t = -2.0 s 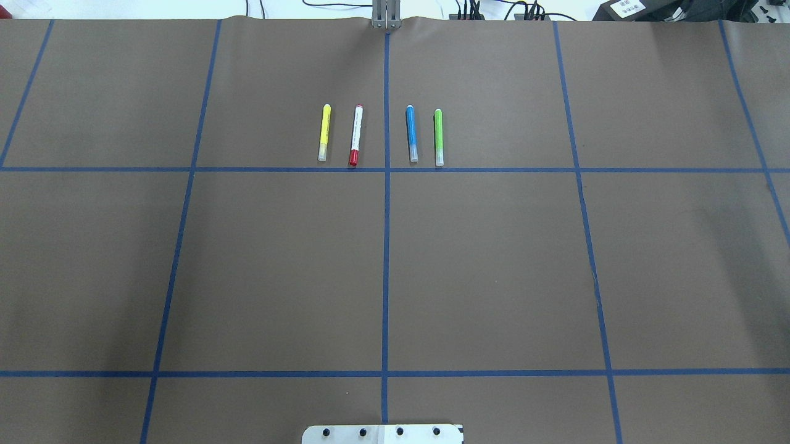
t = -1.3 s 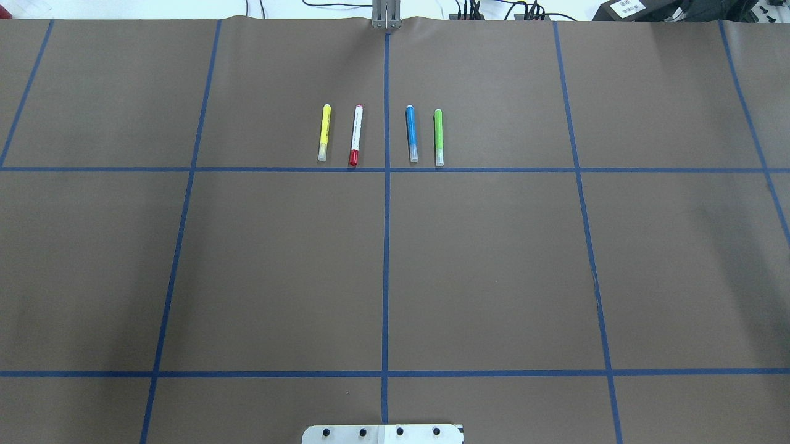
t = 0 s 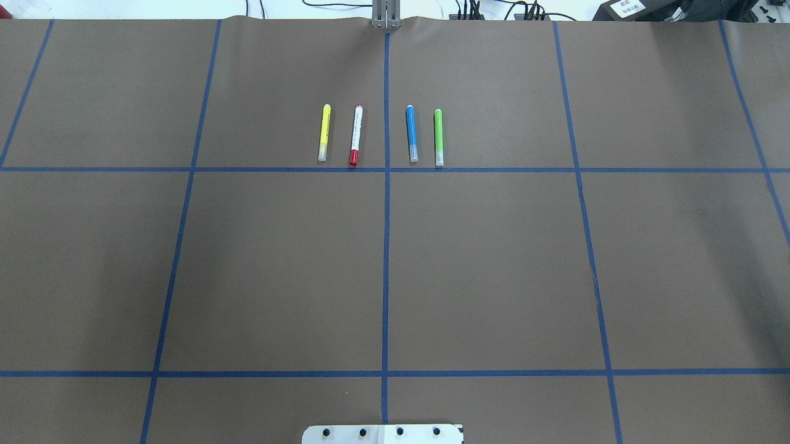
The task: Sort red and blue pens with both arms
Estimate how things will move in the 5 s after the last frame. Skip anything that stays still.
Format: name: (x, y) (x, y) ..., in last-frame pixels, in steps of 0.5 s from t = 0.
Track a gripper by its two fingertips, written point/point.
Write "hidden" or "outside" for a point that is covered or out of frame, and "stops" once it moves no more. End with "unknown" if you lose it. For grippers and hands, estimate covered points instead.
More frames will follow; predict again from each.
robot's left gripper: outside outside (9, 53)/(49, 72) (119, 66)/(156, 82) (207, 80)/(246, 89) (285, 99)/(327, 103) (331, 122)/(374, 125) (342, 146)/(382, 150) (343, 152)/(379, 156) (340, 154)/(373, 159) (343, 158)/(369, 161)

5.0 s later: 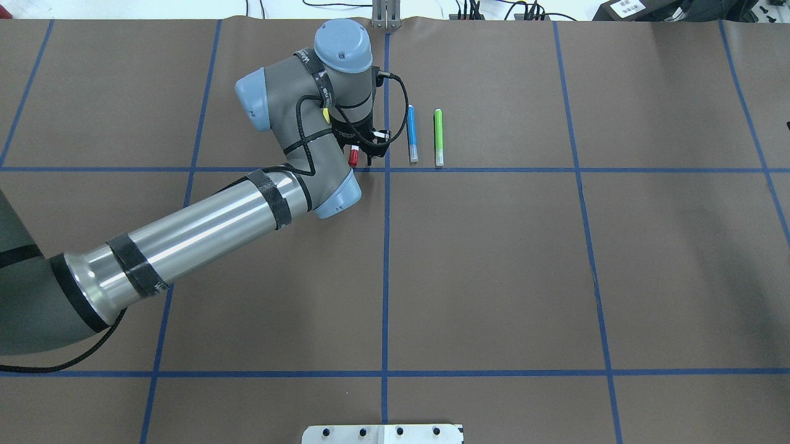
white marker with red cap: (355, 136) (355, 136) (355, 135) (356, 132) (351, 131) (330, 135) (271, 134) (151, 126) (15, 89) hidden hidden
robot's left gripper: (344, 158)/(369, 162) (343, 160)/(367, 163) (345, 160)/(364, 163) (350, 158)/(357, 159) (359, 152)/(366, 153) (333, 159)/(342, 161) (263, 172)/(272, 174) (146, 170)/(155, 172) outside outside outside

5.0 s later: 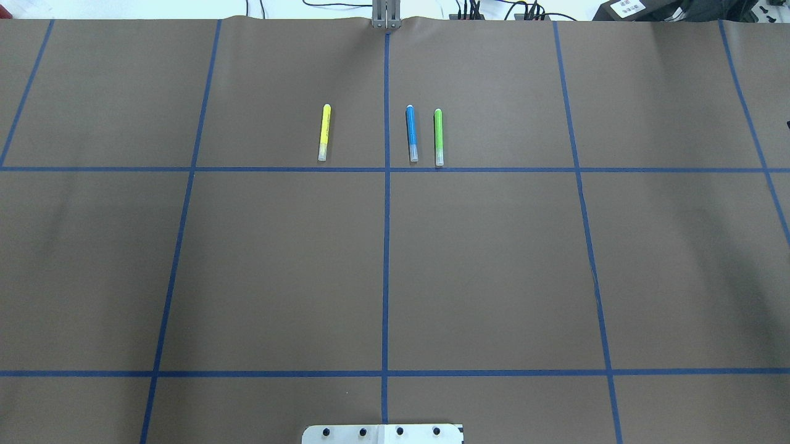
robot's right gripper: outside outside outside outside outside outside outside (789, 122)/outside (789, 122)/outside (786, 123)/outside (774, 125)/outside

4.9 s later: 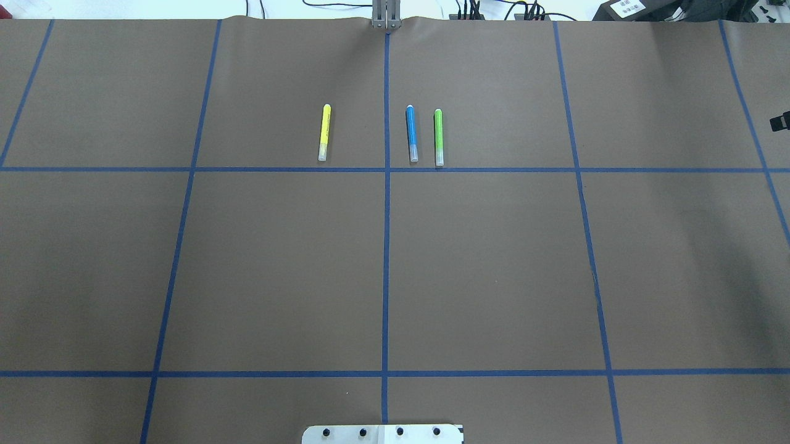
robot's right gripper: (777, 124)/outside (770, 127)/outside (767, 130)/outside (749, 133)/outside (650, 124)/(693, 121) (560, 121)/(606, 121) (475, 133)/(523, 138) (408, 132)/(454, 139) (398, 131)/(442, 133) (391, 138)/(434, 139) (390, 151)/(428, 152)

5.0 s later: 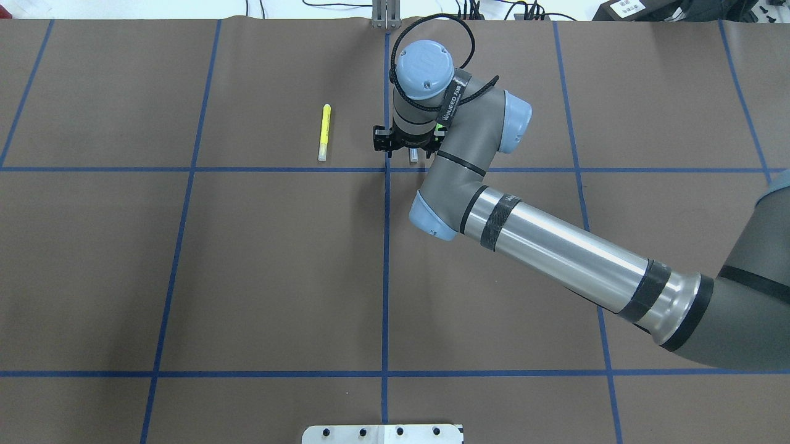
blue pen: (412, 134) (412, 134) (412, 134) (412, 134) (412, 134) (412, 134) (412, 134) (418, 123) (425, 110) (436, 96) (510, 70)
robot's right gripper: (391, 152)/(428, 152) (403, 155)/(428, 155) (407, 155)/(424, 155) (409, 155)/(423, 156) (408, 158)/(422, 158) (408, 159)/(421, 159) (411, 159)/(418, 159) (409, 158)/(417, 157) (403, 141)/(411, 140) (435, 128)/(444, 127) (511, 104)/(520, 104)

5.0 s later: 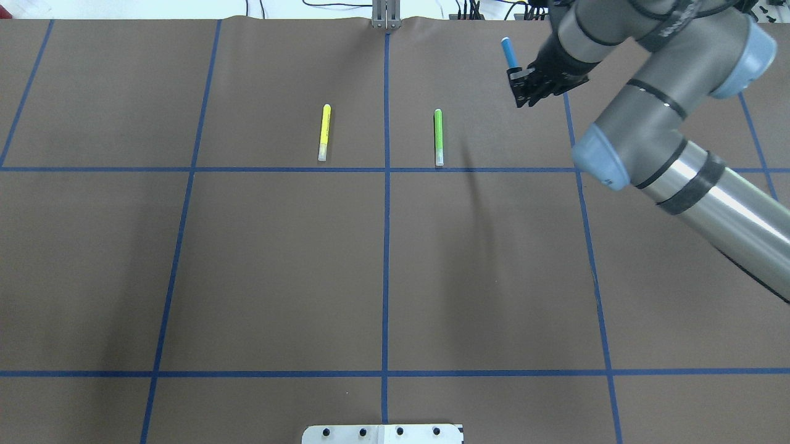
blue pen: (513, 69) (600, 77) (658, 83) hidden hidden hidden hidden hidden hidden hidden hidden
robot's right gripper: (516, 103)/(525, 102) (620, 101)/(628, 98) (745, 139)/(753, 135) outside outside outside outside outside outside outside outside

